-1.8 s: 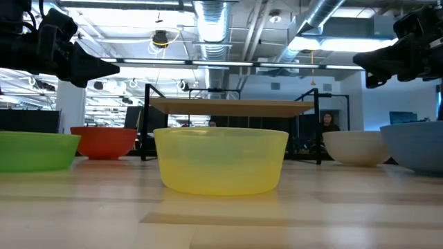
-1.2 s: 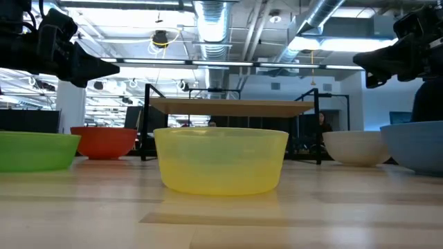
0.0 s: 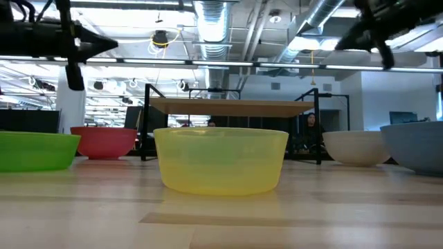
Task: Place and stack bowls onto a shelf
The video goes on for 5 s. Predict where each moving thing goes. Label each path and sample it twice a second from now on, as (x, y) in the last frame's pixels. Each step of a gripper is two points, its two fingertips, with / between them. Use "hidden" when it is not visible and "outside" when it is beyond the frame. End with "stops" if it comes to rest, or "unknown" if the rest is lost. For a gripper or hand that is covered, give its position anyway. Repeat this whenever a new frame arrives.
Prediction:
white bowl: (358, 148) (358, 148) (358, 148) (350, 121) (339, 86) (303, 72) (277, 82) (273, 90) stops
blue bowl: (434, 148) (434, 148) (426, 148) stops
robot's left gripper: (117, 42)/(117, 41) (125, 44)/(127, 32) (127, 45)/(130, 34) (124, 55)/(128, 46) (124, 56)/(127, 48) (123, 56)/(127, 48) (124, 56)/(127, 48) (122, 56)/(126, 49) (122, 57)/(126, 49) (126, 55)/(130, 48) (145, 54)/(149, 45)
robot's right gripper: (333, 53)/(335, 56) (373, 117)/(392, 118) (388, 148)/(405, 147) (385, 149)/(385, 149) (380, 105)/(380, 105) (316, 77)/(317, 78) (293, 88)/(294, 88) (289, 96)/(293, 97) (287, 78)/(299, 82) (303, 55)/(316, 61) (331, 59)/(347, 67)

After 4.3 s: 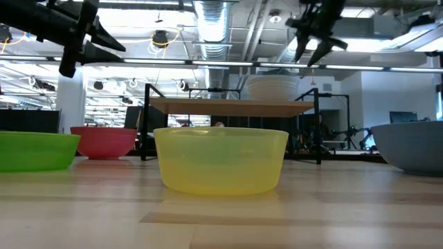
blue bowl: (423, 148) (423, 148) (423, 148) (423, 148) (423, 148) (423, 148) (423, 148) (423, 148) (415, 145) (378, 131) (338, 122)
robot's left gripper: (122, 57)/(126, 49) (137, 57)/(141, 49) (155, 44)/(159, 36) (175, 35)/(179, 28) (182, 48)/(187, 41) (184, 46)/(192, 33) (190, 37)/(198, 23) (210, 44)/(218, 29) (210, 41)/(218, 27) (203, 51)/(212, 38) (211, 49)/(219, 36)
robot's right gripper: (296, 61)/(308, 67) (313, 53)/(327, 61) (366, 85)/(384, 90) (413, 108)/(428, 111) (417, 107)/(425, 111) (420, 111)/(429, 112) (411, 114)/(420, 114) (416, 126)/(431, 123) (408, 139)/(418, 135) (401, 146)/(403, 145) (355, 108)/(356, 108)

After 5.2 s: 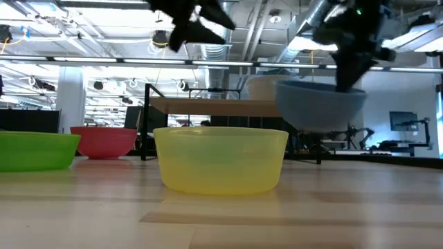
blue bowl: (320, 106) (286, 64) (275, 48) (269, 46) (263, 44) (277, 34) (286, 32) (285, 43) (277, 71) (273, 84) (273, 84)
robot's left gripper: (229, 41)/(237, 29) (249, 45)/(258, 39) (251, 45)/(251, 45) (251, 36)/(251, 36) (247, 39)/(247, 39) (266, 17)/(266, 17) (270, 9)/(271, 9) outside (231, 15)/(241, 8) (224, 26)/(234, 19) (221, 29)/(231, 22)
robot's right gripper: (336, 93)/(337, 94) (305, 58)/(306, 58) (292, 31)/(296, 34) (282, 22)/(294, 31) outside/(289, 9) (294, 9)/(298, 21) (306, 30)/(307, 32) (300, 48)/(300, 49) (294, 78)/(294, 78) (282, 77)/(291, 81) (291, 83)/(298, 86)

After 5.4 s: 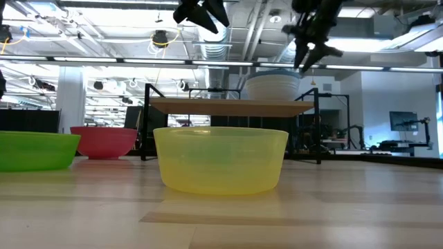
teal bowl: hidden hidden hidden hidden hidden hidden (442, 113) (395, 91) (336, 64) (308, 47) (300, 37)
robot's left gripper: (218, 32)/(227, 26) (221, 27)/(230, 20) (226, 23)/(235, 14) (233, 27)/(243, 16) (233, 25)/(243, 13) (233, 25)/(243, 13) (233, 26)/(243, 15) (254, 16)/(261, 4) (272, 17)/(281, 1) (272, 29)/(281, 15) (269, 32)/(270, 31)
robot's right gripper: (294, 68)/(302, 72) (313, 49)/(321, 54) (354, 74)/(362, 80) outside outside outside outside (393, 88)/(393, 88) (328, 66)/(329, 67) (315, 56)/(315, 56) (313, 48)/(314, 48)

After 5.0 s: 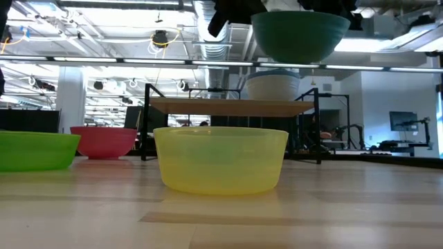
teal bowl: (300, 37) (283, 30) (272, 39) (274, 63) (272, 78) stops
robot's left gripper: (269, 32)/(270, 31) (259, 37)/(259, 37) (245, 44)/(245, 44) (257, 61)/(257, 61) (248, 67)/(253, 63) (244, 59)/(252, 54) (247, 68)/(255, 64) (241, 70)/(250, 66) (197, 53)/(205, 52) (143, 79)/(151, 78) (96, 120)/(106, 122)
robot's right gripper: (313, 48)/(314, 48) (299, 11)/(310, 19) outside/(314, 4) (305, 5)/(320, 13) (301, 7)/(317, 15) (293, 5)/(309, 15) outside outside outside outside/(303, 4) (282, 1)/(295, 12)

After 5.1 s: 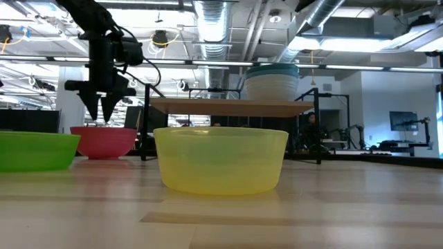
red bowl: (104, 142) (112, 142) (120, 142) (124, 121) (133, 81) (157, 33) (195, 9) (212, 9) (232, 15) (258, 34) (278, 50)
robot's left gripper: (97, 120)/(107, 122) (100, 130)/(108, 133) (100, 143)/(105, 145) (105, 114)/(105, 114) (114, 77)/(114, 77) (143, 33)/(143, 33) (180, 13)/(180, 13) (201, 7)/(201, 7) (208, 3)/(211, 1) (198, 2)/outside (198, 12)/(208, 6)
robot's right gripper: (282, 2)/(295, 13) (282, 1)/(295, 12) (284, 1)/(297, 13) (285, 6)/(297, 17) (282, 11)/(295, 21) (272, 6)/(285, 17) outside (232, 0)/(243, 5) (246, 17)/(247, 17) (274, 52)/(276, 53) (289, 62)/(293, 64)

